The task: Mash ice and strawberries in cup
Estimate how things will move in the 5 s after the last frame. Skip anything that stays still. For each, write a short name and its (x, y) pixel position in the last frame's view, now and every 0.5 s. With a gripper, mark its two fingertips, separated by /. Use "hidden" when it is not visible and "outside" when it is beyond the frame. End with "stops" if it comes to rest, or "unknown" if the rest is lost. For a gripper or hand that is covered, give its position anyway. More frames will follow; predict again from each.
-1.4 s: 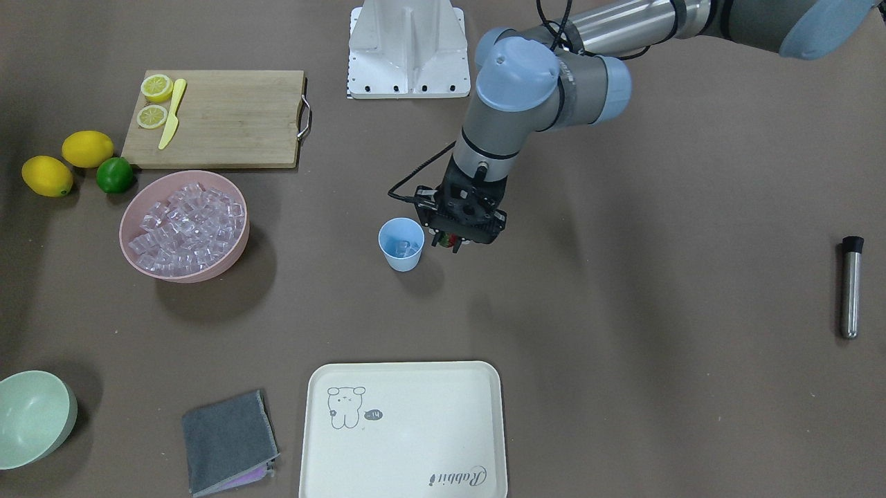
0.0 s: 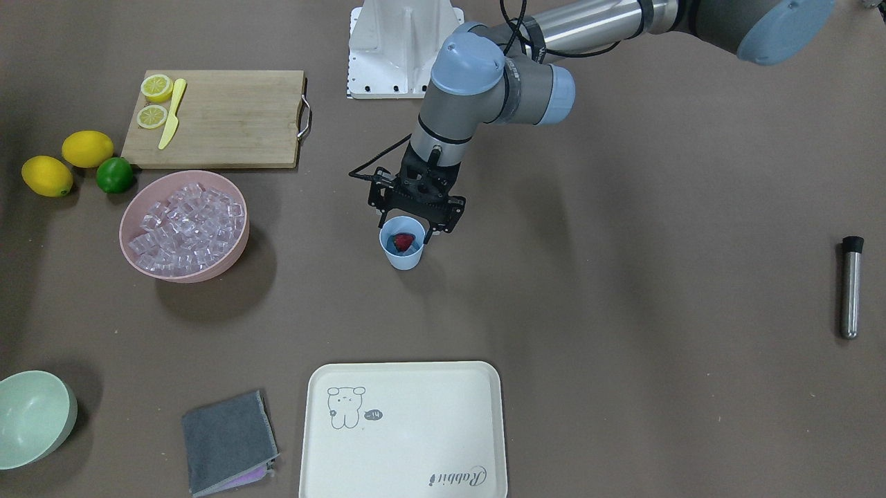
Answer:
steel muddler with black tip: (851, 286) (851, 286) (851, 286) (851, 286) (851, 286) (851, 286) (851, 286) (851, 286) (851, 286) (859, 301) (868, 316)
robot's left gripper: (418, 245)/(385, 233) (509, 258)/(460, 245) (683, 286)/(632, 276) (869, 310)/(814, 299) outside/(855, 293) outside/(857, 289) outside/(840, 291) (880, 311)/(828, 299) (873, 312)/(838, 304) (865, 312)/(850, 309) outside/(870, 345)

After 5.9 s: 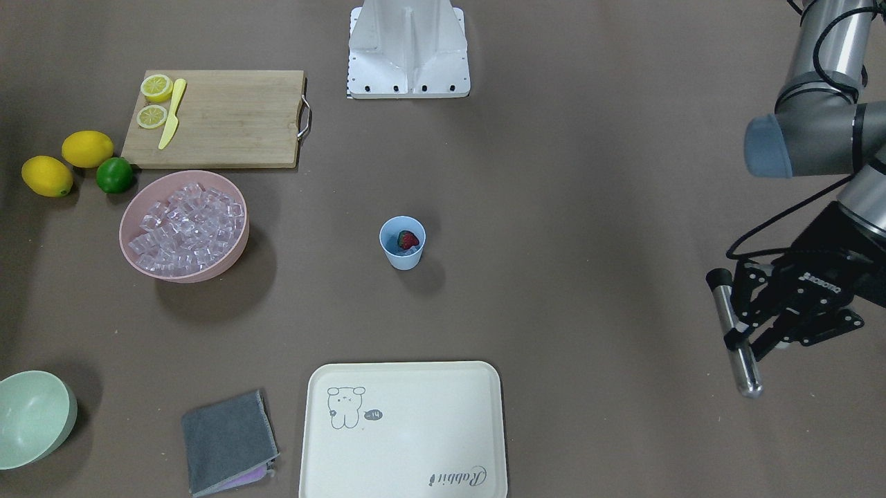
steel muddler with black tip: (734, 332) (627, 289) (521, 245) (427, 206) (417, 191) (409, 201) (402, 221) stops
robot's left gripper: (761, 361)/(741, 352) (647, 316)/(627, 302) (478, 261)/(462, 244) (425, 212)/(416, 194) (417, 187)/(408, 169) (409, 206)/(399, 190) (403, 223)/(392, 208) (401, 231)/(391, 216) (402, 232)/(391, 217) (402, 224)/(391, 208) (401, 231)/(391, 216)

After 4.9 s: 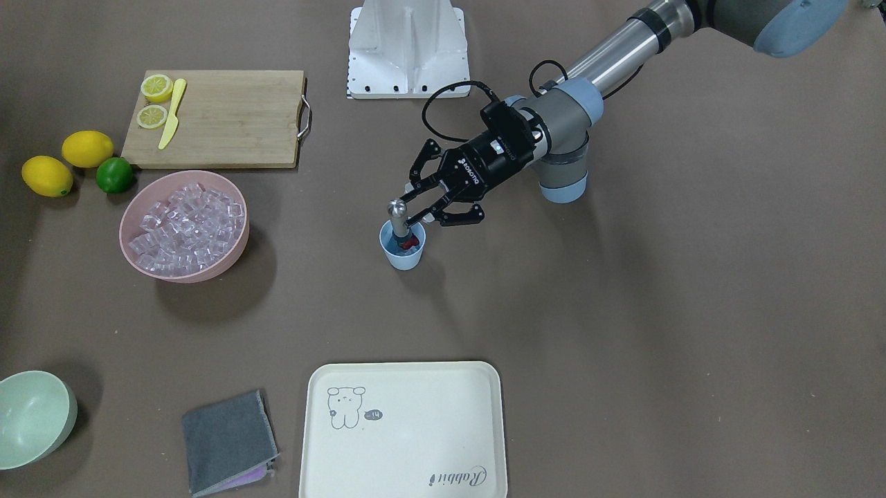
steel muddler with black tip: (400, 225) (416, 218) (433, 210) (524, 221) (643, 226) (760, 218) (847, 209) (840, 207) (825, 220) stops
robot's left gripper: (400, 228)/(390, 213) (401, 231)/(390, 216) (422, 219)/(411, 202) (532, 244)/(519, 231) (703, 259)/(688, 252) (825, 264)/(811, 262) (861, 226)/(848, 226) (859, 224)/(846, 225) (872, 235)/(834, 234) outside/(850, 261) outside

